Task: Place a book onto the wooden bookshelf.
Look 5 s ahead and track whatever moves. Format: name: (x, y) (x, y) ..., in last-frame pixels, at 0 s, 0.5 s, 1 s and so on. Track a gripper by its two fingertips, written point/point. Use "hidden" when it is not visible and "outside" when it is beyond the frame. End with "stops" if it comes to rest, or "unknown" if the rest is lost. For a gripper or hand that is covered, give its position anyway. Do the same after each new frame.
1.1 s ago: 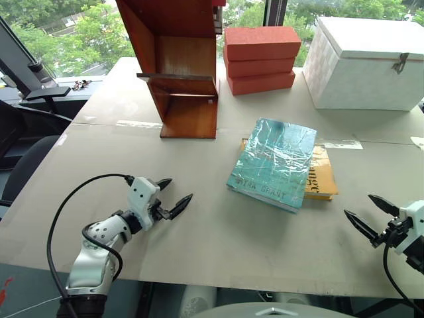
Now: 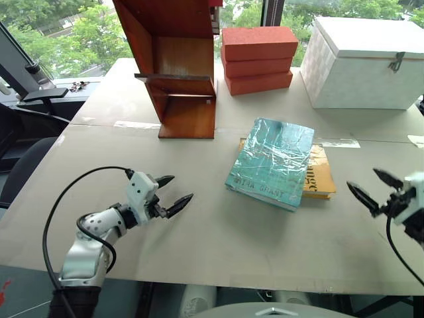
teal plastic-wrapped book: (274, 163) (271, 163) (258, 162) (252, 164) (258, 164) (256, 156) (269, 93) (248, 46) (195, 61) (185, 68) (185, 68)
left gripper: (175, 176)/(193, 193) (181, 153)/(194, 180) (181, 151)/(191, 180) (191, 150)/(204, 169) (231, 176)/(233, 172) (233, 174)/(235, 170) (238, 111)/(239, 100) (220, 57)/(220, 39) (176, 69)/(175, 45) (160, 80)/(153, 43) (159, 90)/(146, 61)
right gripper: (346, 182)/(373, 168) (320, 142)/(333, 135) (291, 147)/(294, 144) (302, 151)/(307, 142) (334, 198)/(349, 167) (339, 196)/(356, 164) (347, 154)/(366, 124) (351, 120)/(370, 94) (350, 114)/(368, 89) (350, 113)/(368, 89) (348, 139)/(366, 118)

